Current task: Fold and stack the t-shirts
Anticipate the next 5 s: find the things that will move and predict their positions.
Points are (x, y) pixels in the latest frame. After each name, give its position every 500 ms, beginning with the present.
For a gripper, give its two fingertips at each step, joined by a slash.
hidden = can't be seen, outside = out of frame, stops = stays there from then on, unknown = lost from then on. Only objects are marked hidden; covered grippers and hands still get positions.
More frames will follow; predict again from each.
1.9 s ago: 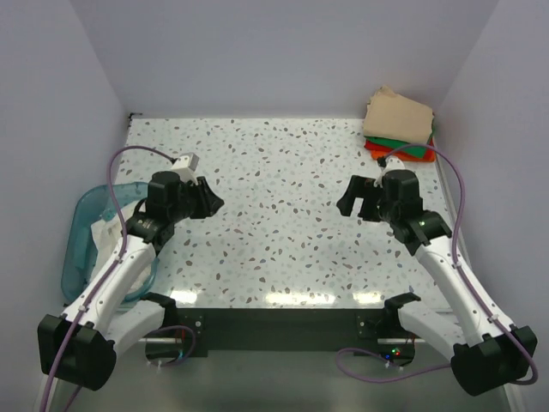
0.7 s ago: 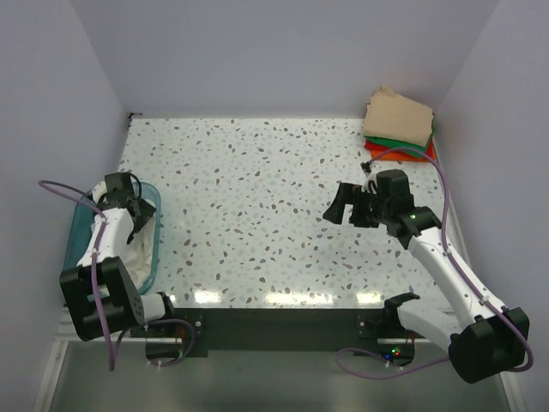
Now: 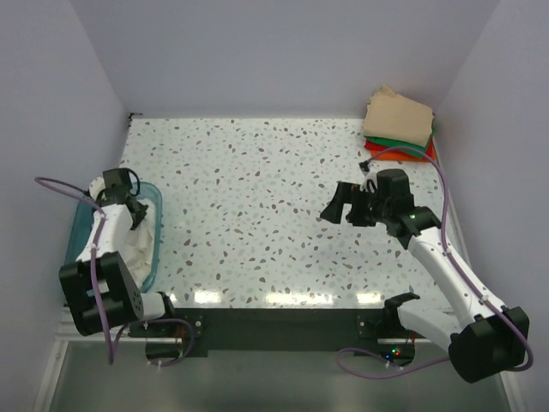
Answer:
white t-shirt with robot print: (123, 245) (118, 217) (145, 123) (239, 143) (272, 172) (274, 178) (274, 178) (267, 181) (240, 194) stops
robot's left gripper: (137, 220)/(137, 220) (93, 139)/(93, 139) (93, 38)/(93, 38) (229, 58)/(229, 58) (230, 129)/(242, 122) (248, 187)/(258, 184) (258, 209)/(273, 208) (247, 180)/(248, 179) (211, 135)/(217, 133) (200, 167)/(215, 161) (211, 228)/(223, 223)
robot's right gripper: (322, 215)/(345, 217) (320, 215)/(344, 217) (321, 204)/(345, 206) (324, 199)/(349, 202) (321, 197)/(346, 200) (303, 208)/(326, 210) (305, 205)/(317, 207) (317, 209)/(317, 209) (249, 270)/(259, 265) (293, 179)/(310, 183) (295, 164)/(309, 169)

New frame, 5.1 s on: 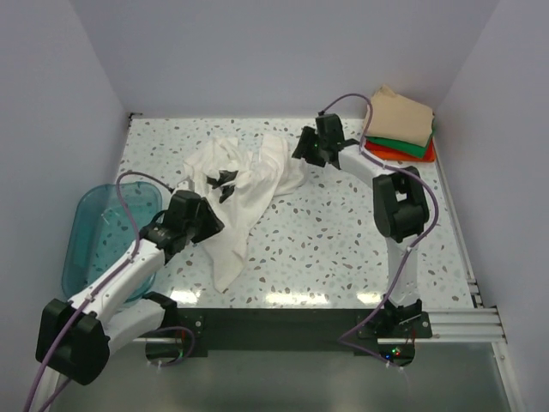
white t-shirt with robot print: (238, 195) (238, 195) (238, 195) (238, 195) (238, 195) (238, 195) (238, 195) (238, 195) (238, 195) (243, 176) (243, 172)
robot's left gripper: (211, 230)/(222, 225) (212, 235)/(223, 230) (213, 239)/(223, 234) (212, 243)/(222, 238) (212, 243)/(222, 239) (212, 246)/(222, 241) (210, 249)/(223, 243) (207, 254)/(219, 247) (209, 256)/(217, 251) (205, 207)/(205, 207) (166, 149)/(166, 149)
robot's right gripper: (294, 156)/(307, 161) (279, 133)/(289, 137) (271, 142)/(279, 144) (272, 144)/(282, 145) (268, 141)/(278, 141) (267, 134)/(277, 134) (267, 141)/(277, 141) (268, 143)/(272, 143) (269, 144)/(269, 144) (291, 123)/(291, 123) (349, 109)/(349, 109)

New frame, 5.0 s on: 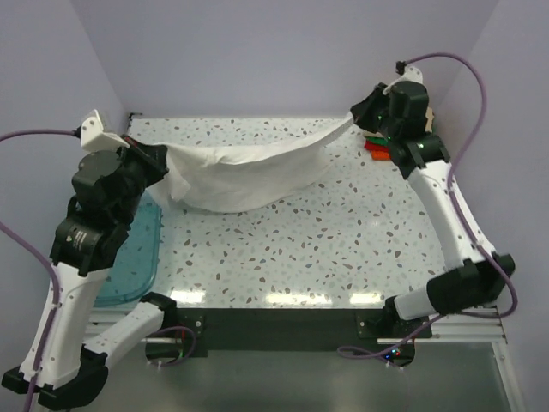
white t-shirt with robot print: (243, 172) (256, 156) (256, 117) (257, 76) (266, 152) (276, 181) (276, 182) (276, 182) (276, 182) (277, 185) (277, 191)
robot's left gripper: (163, 146)/(163, 146) (126, 120)/(126, 120) (184, 57)/(184, 57) (160, 26)/(160, 26) (196, 169)/(196, 169) (187, 221)/(198, 210) (186, 240)/(196, 230) (178, 221)/(185, 215) (178, 220)/(185, 213) (179, 209)/(188, 202) (179, 211)/(189, 202)
robot's right gripper: (354, 108)/(354, 108) (418, 108)/(418, 108) (358, 70)/(358, 70) (376, 52)/(376, 52) (370, 178)/(370, 178) (371, 214)/(380, 222) (320, 223)/(332, 225) (232, 253)/(244, 247) (219, 266)/(230, 259) (236, 272)/(246, 264) (233, 289)/(241, 279)

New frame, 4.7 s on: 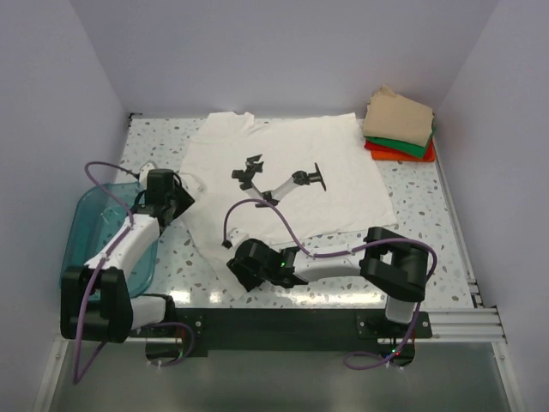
robot's left gripper: (180, 207)/(190, 199) (181, 220)/(192, 212) (209, 249)/(220, 244) (218, 290)/(233, 288) (222, 289)/(224, 289) (229, 282)/(229, 282) (230, 278)/(230, 278) (230, 276)/(230, 276) (232, 271)/(232, 271) (229, 246)/(229, 246) (223, 199)/(223, 199)
robot's right gripper: (240, 281)/(249, 272) (229, 291)/(238, 281) (292, 214)/(309, 212) (341, 208)/(360, 213) (353, 211)/(370, 219) (375, 213)/(390, 225) (384, 226)/(396, 238) (391, 220)/(397, 226) (401, 224)/(401, 224) (402, 213)/(402, 213) (393, 188)/(393, 188)

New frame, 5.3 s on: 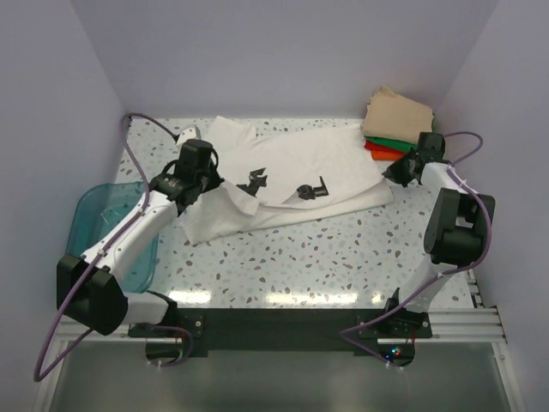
robot's left gripper: (216, 177)/(216, 177) (210, 168)/(210, 168) (205, 167)/(205, 167) (204, 170)/(204, 170) (197, 175)/(212, 166) (217, 197)/(230, 191) (196, 215)/(208, 208) (206, 196)/(218, 189) (235, 200)/(251, 195) (238, 193)/(253, 191) (241, 196)/(250, 195)
robot's right gripper: (385, 175)/(385, 175) (384, 171)/(384, 171) (382, 169)/(382, 169) (381, 162)/(381, 162) (373, 152)/(383, 165) (366, 157)/(379, 167) (381, 172)/(391, 179) (370, 160)/(381, 167) (368, 155)/(378, 163) stops

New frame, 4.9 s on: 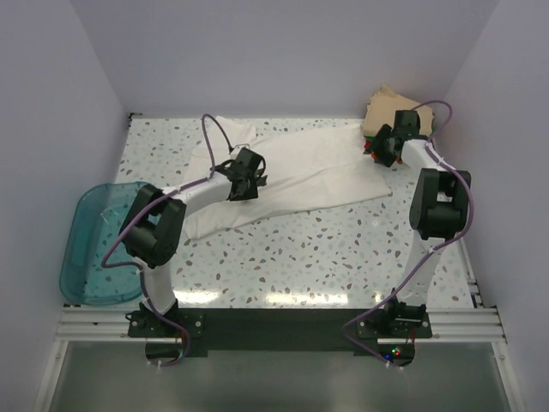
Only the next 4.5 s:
robot's left gripper: (240, 196)/(251, 195) (239, 199)/(249, 198) (243, 199)/(244, 199) (243, 198)/(243, 198) (243, 199)/(243, 199) (244, 199)/(244, 199) (244, 199)/(244, 199) (243, 201)/(243, 201) (242, 204)/(242, 204) (252, 240)/(252, 240)
robot's right gripper: (366, 153)/(375, 160) (364, 153)/(373, 160) (364, 149)/(373, 157) (365, 147)/(375, 155) (362, 151)/(372, 156) (366, 157)/(375, 161) (366, 159)/(374, 162) (371, 162)/(371, 162) (382, 169)/(382, 169) (400, 188)/(400, 188)

